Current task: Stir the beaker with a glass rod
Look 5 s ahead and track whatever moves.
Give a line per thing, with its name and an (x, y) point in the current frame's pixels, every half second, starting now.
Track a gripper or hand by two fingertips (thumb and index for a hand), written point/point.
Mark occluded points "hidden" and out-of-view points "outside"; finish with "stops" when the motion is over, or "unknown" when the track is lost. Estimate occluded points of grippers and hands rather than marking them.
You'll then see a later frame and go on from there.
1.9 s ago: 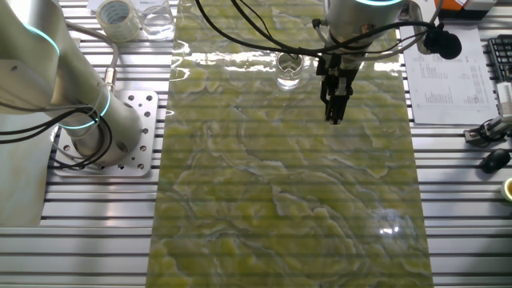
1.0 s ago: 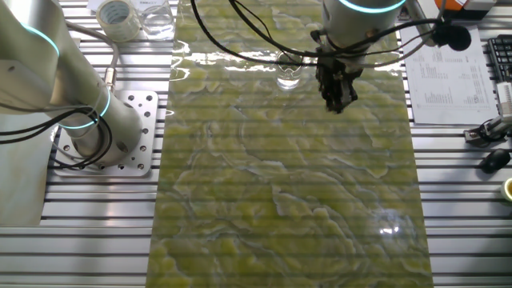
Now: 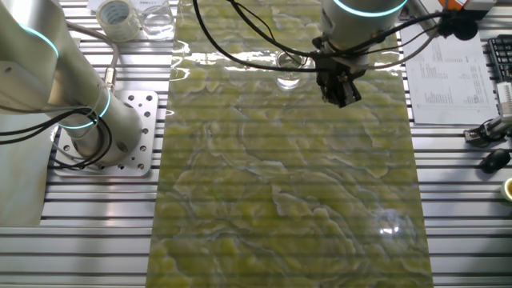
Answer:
gripper: (327, 98)/(327, 98) (336, 94)/(336, 94) (343, 91)/(343, 91) (341, 86)/(341, 86) (330, 77)/(330, 77) (320, 83)/(320, 83) (313, 89)/(313, 89) (300, 85)/(308, 91) (294, 83)/(303, 89) (293, 85)/(302, 91) (289, 86)/(297, 92)

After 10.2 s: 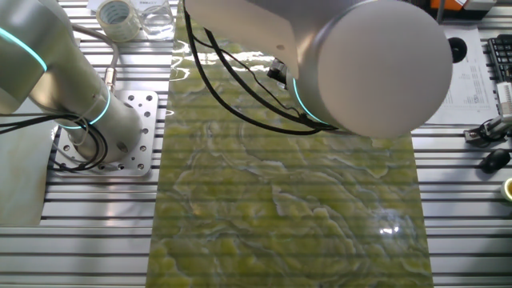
gripper: (290, 80)/(299, 84) (291, 79)/(300, 84) (291, 79)/(300, 84) (294, 81)/(297, 82) (297, 78)/(299, 79) (298, 76)/(301, 78) (300, 74)/(303, 75) (301, 71)/(304, 73) (303, 68)/(306, 70) (306, 65)/(308, 66) (311, 57)/(314, 59)

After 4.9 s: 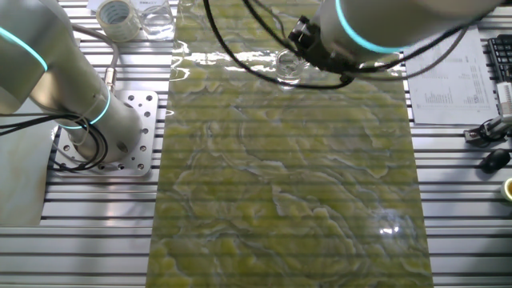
glass rod: (302, 66) (304, 63) (306, 62) (308, 60) (307, 60) (309, 57) (312, 52) (314, 48) (319, 44) stops
human hand: outside outside outside outside (274, 7)/(284, 14) (275, 23)/(289, 31) (275, 43)/(295, 53) (275, 62)/(301, 75) (276, 66)/(303, 78) stops
gripper: (310, 59)/(313, 60) (315, 52)/(317, 54) (316, 51)/(318, 53) (318, 48)/(321, 50) (318, 47)/(320, 49) (318, 47)/(320, 50) (318, 46)/(320, 49) (319, 43)/(321, 45) (322, 39)/(324, 42) stops

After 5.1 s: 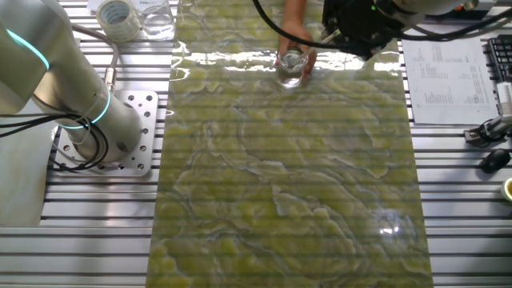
glass rod: (318, 45) (316, 47) (316, 46) (308, 42) (301, 38) (299, 36) (304, 36) (306, 35) (306, 35) (302, 32) (297, 26)
gripper: (324, 39)/(326, 42) (324, 39)/(325, 42) (322, 36)/(323, 39) (315, 26)/(316, 29) (305, 14)/(307, 17) (305, 13)/(307, 16) (309, 15)/(310, 18) (310, 14)/(312, 17) (311, 14)/(312, 17) (303, 7)/(305, 10) outside/(299, 0)

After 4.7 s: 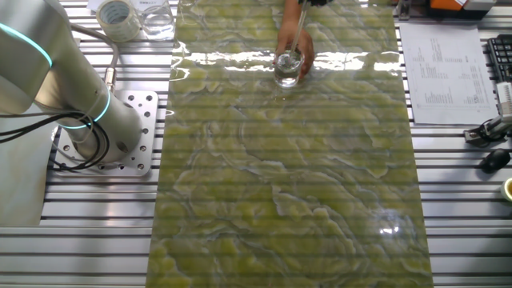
glass rod: (299, 29) (295, 25) (295, 23) stops
gripper: (301, 3)/(302, 6) outside outside outside outside outside outside stops

